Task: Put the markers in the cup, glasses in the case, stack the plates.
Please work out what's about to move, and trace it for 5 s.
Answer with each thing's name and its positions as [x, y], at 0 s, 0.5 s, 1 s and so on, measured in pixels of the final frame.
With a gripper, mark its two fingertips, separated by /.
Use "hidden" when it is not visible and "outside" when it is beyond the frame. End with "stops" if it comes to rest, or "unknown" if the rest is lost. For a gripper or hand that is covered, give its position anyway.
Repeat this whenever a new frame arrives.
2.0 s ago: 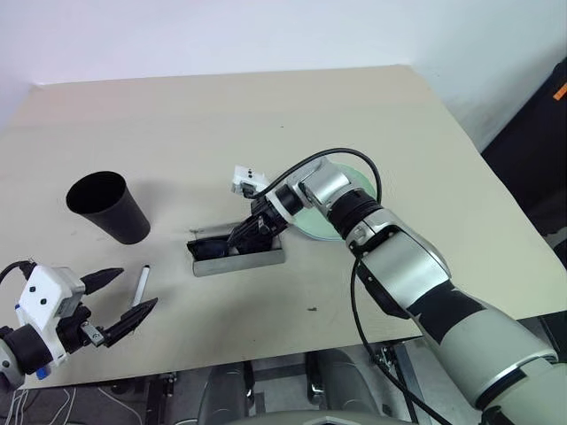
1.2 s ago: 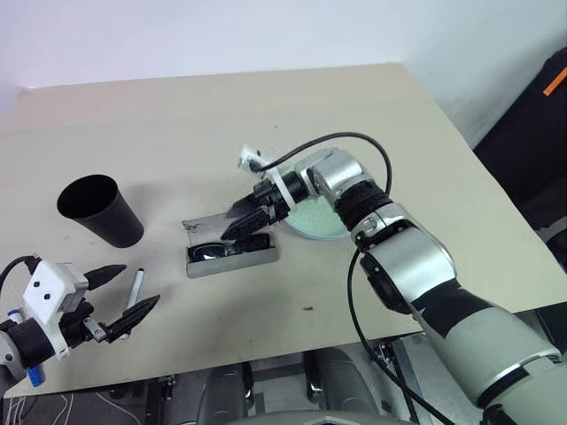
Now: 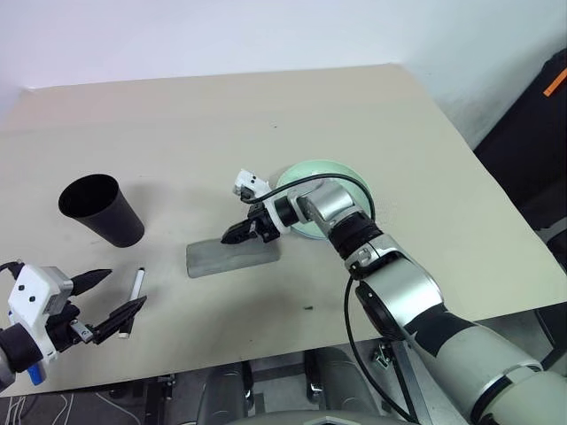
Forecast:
blue-capped white marker: [26, 346] [26, 346] [26, 346] [26, 346] [26, 346] [29, 343] [26, 299] [6, 239] hidden [68, 146] [93, 173]
left gripper: [112, 270]/[147, 297] [81, 273]/[122, 294] [0, 304]/[54, 327] [0, 317]/[27, 333] [0, 311]/[53, 316] [24, 319]/[35, 319] [22, 273]/[30, 273] [0, 208]/[3, 207] outside [59, 129]/[72, 129] [70, 142]/[96, 145]
right gripper: [222, 237]/[221, 242] [219, 235]/[218, 239] [215, 232]/[215, 236] [212, 228]/[212, 233] [220, 223]/[220, 228] [226, 219]/[225, 223] [228, 203]/[227, 218] [239, 188]/[236, 227] [247, 176]/[239, 212] [260, 168]/[250, 203] [268, 168]/[255, 201]

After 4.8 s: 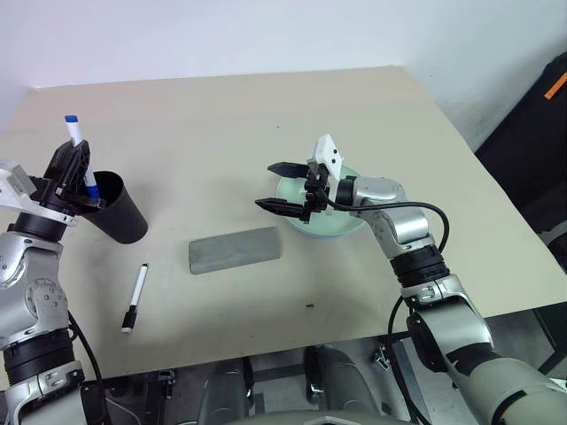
blue-capped white marker: [82, 157] [109, 197] [110, 197] [111, 197] [111, 197] [111, 197] [111, 197] [111, 197] hidden hidden [120, 193]
black-capped white marker: [134, 300] [134, 300] [134, 300] [134, 300] [134, 300] [136, 290] [146, 241] [155, 192] [135, 142] [92, 134] [50, 126]
left gripper: [74, 140]/[86, 141] [64, 146]/[111, 152] [49, 151]/[104, 162] [68, 207]/[120, 216] [101, 272]/[147, 276] [125, 281]/[165, 283] [137, 232]/[166, 235] [150, 184]/[166, 187] [129, 136]/[141, 138] [85, 128]/[97, 128] [42, 120]/[53, 118]
right gripper: [267, 168]/[254, 201] [270, 167]/[257, 202] [268, 167]/[256, 202] [267, 168]/[255, 202] [268, 168]/[257, 201] [274, 164]/[261, 198] [278, 163]/[265, 197] [282, 162]/[269, 196] [282, 161]/[270, 196] [278, 165]/[268, 203] [274, 169]/[267, 209]

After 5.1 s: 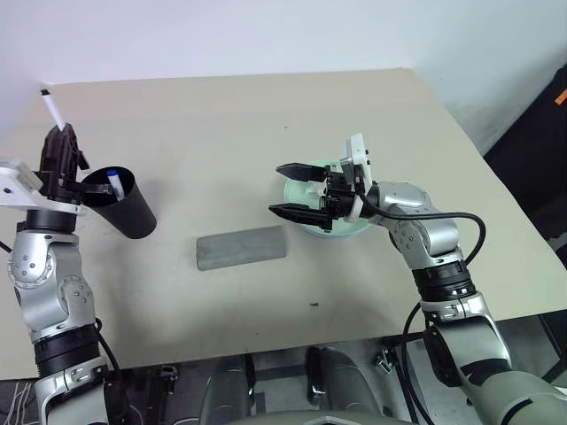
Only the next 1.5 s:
left gripper: [58, 125]/[70, 124] [67, 120]/[96, 128] [76, 116]/[122, 133] [103, 128]/[151, 151]
right gripper: [276, 168]/[268, 207] [281, 165]/[273, 203] [287, 162]/[277, 198] [292, 158]/[282, 194]

